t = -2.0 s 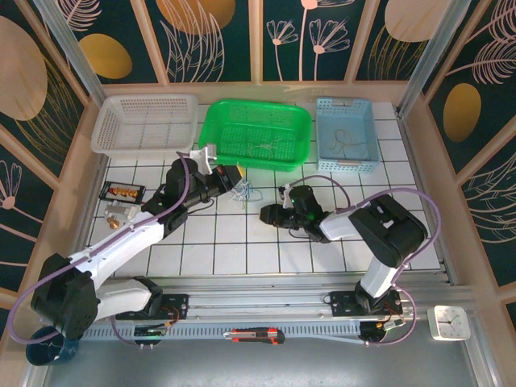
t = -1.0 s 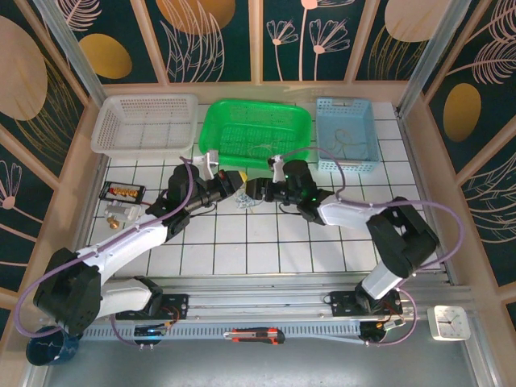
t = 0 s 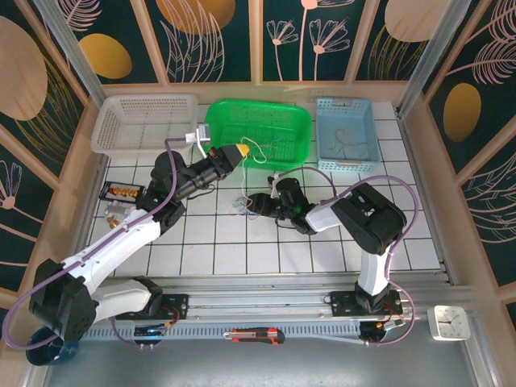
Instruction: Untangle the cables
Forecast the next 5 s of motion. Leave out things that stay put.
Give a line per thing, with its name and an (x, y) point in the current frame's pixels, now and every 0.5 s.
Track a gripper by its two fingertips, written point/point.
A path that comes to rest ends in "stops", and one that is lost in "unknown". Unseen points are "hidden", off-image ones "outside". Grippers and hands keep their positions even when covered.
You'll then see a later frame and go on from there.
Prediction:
white cable: (248, 174) (248, 177) (248, 180) (248, 185) (248, 175) (247, 166) (246, 156) (246, 145) (246, 133) (251, 120) (266, 103)
blue cable: (246, 208) (252, 214) (254, 213) (256, 213) (255, 211) (254, 209) (253, 207) (252, 209) (251, 211) stops
yellow cable: (246, 207) (252, 210) (254, 208) (256, 207) (255, 206) (254, 205) (252, 203) (253, 206) (254, 209) (254, 212) (252, 216)
robot's left gripper: (247, 148)/(247, 148) (246, 150)/(246, 150) (244, 158)/(244, 158) (243, 158)/(243, 158) (243, 158)/(243, 158) (237, 169)/(242, 165) (222, 185)/(237, 185) (232, 194)/(252, 198) (246, 189)/(256, 191) (244, 197)/(251, 199) (242, 204)/(249, 206)
robot's right gripper: (247, 202)/(256, 204) (251, 199)/(261, 201) (267, 175)/(278, 176) (268, 153)/(278, 155) (246, 163)/(249, 164) (249, 121)/(249, 121) (249, 107)/(249, 107) (245, 112)/(245, 112) (241, 91)/(241, 91) (261, 27)/(261, 27) outside

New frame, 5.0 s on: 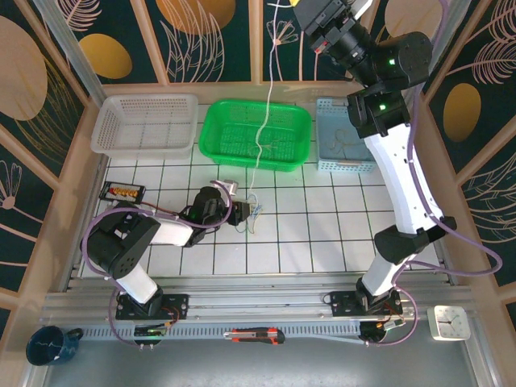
white cable: (266, 103) (264, 101) (263, 99) (262, 101) (261, 107) (259, 118) (261, 137) (252, 148) stops
robot's left gripper: (242, 204)/(249, 206) (239, 205)/(251, 208) (234, 193)/(254, 197) (218, 177)/(240, 175) (211, 172)/(233, 167) (210, 174)/(231, 168) (210, 174)/(231, 168) (213, 176)/(233, 170) (219, 193)/(237, 188) (216, 200)/(236, 194) (208, 197)/(230, 189)
robot's right gripper: outside outside outside (291, 6)/(291, 6) (278, 56)/(278, 56) (267, 60)/(267, 60) (265, 96)/(275, 100) (273, 106)/(285, 108) (262, 170)/(274, 170) (245, 214)/(252, 212) (240, 232)/(248, 231)

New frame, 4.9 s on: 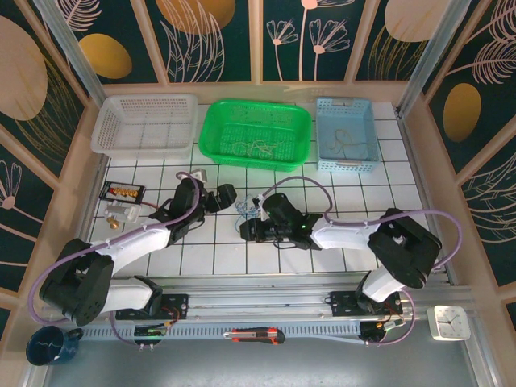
blue cable: (247, 213) (247, 213) (247, 213) (247, 213) (247, 213) (247, 213) (247, 211) (248, 203) (249, 195) (247, 189) (248, 161)
blue cable: (248, 209) (248, 209) (248, 209) (248, 209) (248, 209) (248, 209) (247, 208) (247, 204) (247, 201) stops
yellow cable: (251, 215) (251, 215) (251, 215) (251, 215) (251, 215) (251, 215) (250, 213) (250, 209) (250, 204) (248, 201) (248, 199)
robot's left gripper: (209, 198)/(231, 190) (208, 195)/(230, 188) (208, 194)/(230, 187) (208, 193)/(230, 186) (208, 192)/(231, 185) (208, 192)/(231, 185) (208, 192)/(231, 185) (209, 191)/(231, 186) (219, 195)/(239, 197) (232, 183)/(251, 187) (242, 187)/(248, 188)
robot's right gripper: (241, 231)/(249, 231) (242, 233)/(250, 234) (239, 228)/(247, 228) (241, 228)/(249, 228) (241, 229)/(249, 230) (241, 229)/(248, 229) (244, 222)/(244, 222) (250, 179)/(250, 179) (253, 173)/(253, 173) (249, 166)/(249, 166) (245, 119)/(245, 119)

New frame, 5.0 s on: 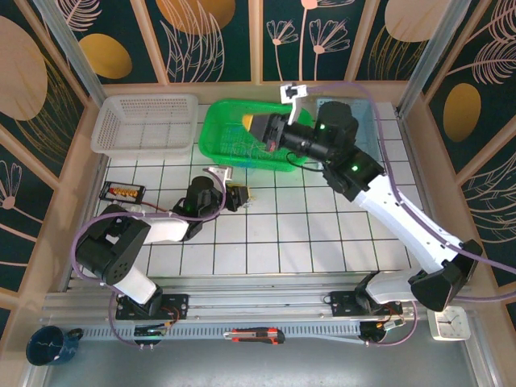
blue cable: (248, 160) (254, 124) (264, 144) (252, 150) (245, 155) (244, 147) (244, 148) (239, 167) (214, 154) (183, 113) (160, 94)
yellow cable: (248, 199) (245, 202) (248, 212) stops
robot's left gripper: (242, 187)/(248, 188) (238, 194)/(246, 196) (230, 182)/(247, 188) (234, 154)/(252, 162) (245, 156)/(251, 158) (248, 163)/(251, 164) (249, 174)/(250, 175) (243, 178)/(244, 179) (209, 125)/(209, 125) (174, 80)/(175, 79) (139, 56)/(140, 56)
robot's right gripper: (244, 120)/(244, 120) (262, 92)/(262, 92) (262, 116)/(262, 116) (253, 133)/(253, 133) (236, 130)/(236, 130) (244, 104)/(244, 104) (270, 85)/(270, 84) (288, 88)/(288, 88) (282, 144)/(282, 144) (267, 159)/(277, 159) (265, 163)/(276, 163)

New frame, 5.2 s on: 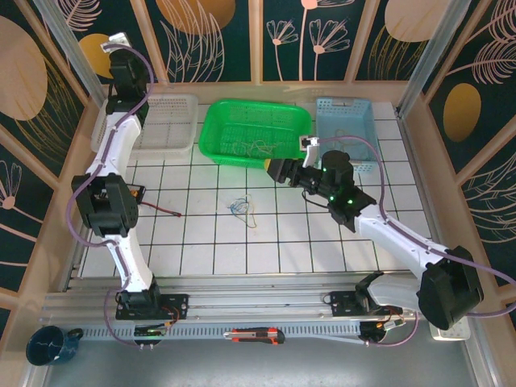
blue cable: (155, 92) (157, 102) (155, 122) (161, 128) stops
blue cable: (240, 208) (240, 208) (240, 208) (240, 208) (240, 208) (240, 208) (240, 208) (240, 207) (242, 202) stops
yellow cable: (248, 212) (248, 212) (248, 212) (248, 212) (248, 212) (248, 212) (248, 212) (247, 209) (245, 200) (243, 193) (242, 194)
robot's left gripper: (129, 56)/(130, 56) (122, 75)/(122, 75) (112, 90)/(138, 79) (120, 93)/(146, 81) (161, 138)/(185, 127) (193, 190)/(212, 179) (194, 189)/(212, 178) (195, 188)/(212, 177) (195, 186)/(212, 175) (196, 184)/(213, 174) (208, 190)/(223, 185)
robot's right gripper: (266, 162)/(278, 162) (267, 165)/(278, 165) (269, 167)/(280, 166) (270, 173)/(282, 173) (261, 199)/(273, 199) (251, 217)/(264, 215) (237, 223)/(248, 217) (243, 226)/(251, 222) (243, 215)/(243, 215) (247, 193)/(247, 193) (246, 191)/(246, 191)

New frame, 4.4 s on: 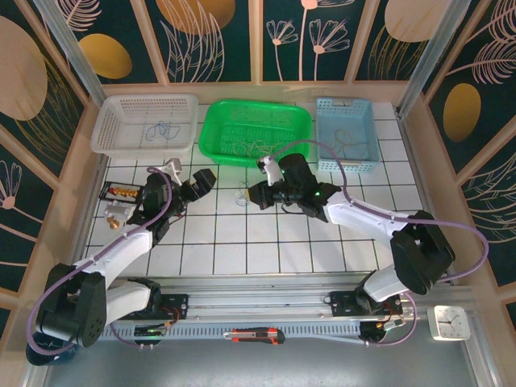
blue cable: (244, 198) (243, 200) (243, 203) (242, 209) (240, 214) stops
yellow cable: (244, 193) (242, 194) (240, 195) (238, 190) (238, 180) (241, 176) (244, 175) (243, 173) (244, 174) (244, 174) (247, 167)
robot's left gripper: (195, 184)/(213, 173) (205, 189)/(220, 183) (220, 195)/(235, 192) (219, 191)/(236, 185) (212, 195)/(230, 188) (218, 182)/(230, 177) (230, 177)/(233, 170) (237, 180)/(240, 175) (241, 173)/(243, 170) (239, 164)/(239, 164) (239, 152)/(239, 152)
robot's right gripper: (247, 193)/(247, 193) (247, 193)/(247, 193) (244, 189)/(244, 189) (236, 197)/(237, 197) (244, 183)/(244, 183) (251, 180)/(251, 180) (250, 180)/(250, 180) (249, 178)/(249, 178) (248, 178)/(248, 178) (252, 186)/(252, 186) (252, 186)/(252, 186)

